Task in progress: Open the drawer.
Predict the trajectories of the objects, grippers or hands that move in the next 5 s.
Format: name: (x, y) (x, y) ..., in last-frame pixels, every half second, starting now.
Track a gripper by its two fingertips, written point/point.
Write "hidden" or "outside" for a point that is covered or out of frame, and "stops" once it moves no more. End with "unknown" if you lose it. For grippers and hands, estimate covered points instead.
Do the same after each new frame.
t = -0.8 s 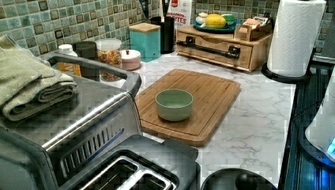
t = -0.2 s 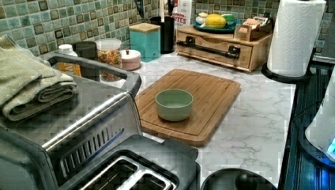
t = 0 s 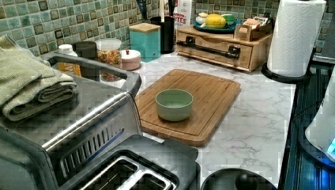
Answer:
black robot gripper: (145, 20)/(171, 14) (155, 22)/(177, 16) (168, 28)/(186, 20) (185, 41)/(199, 28) (188, 44)/(202, 30) (188, 44)/(202, 31) (188, 45)/(202, 31) (193, 47)/(208, 36) (193, 48)/(208, 39) (190, 52)/(205, 45) (190, 61)/(204, 54)

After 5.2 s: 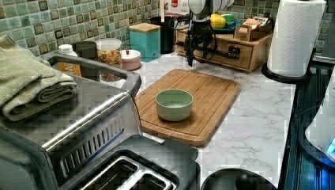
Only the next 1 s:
black robot gripper: (191, 67)/(205, 58) (188, 66)/(202, 59) (181, 70)/(196, 63)

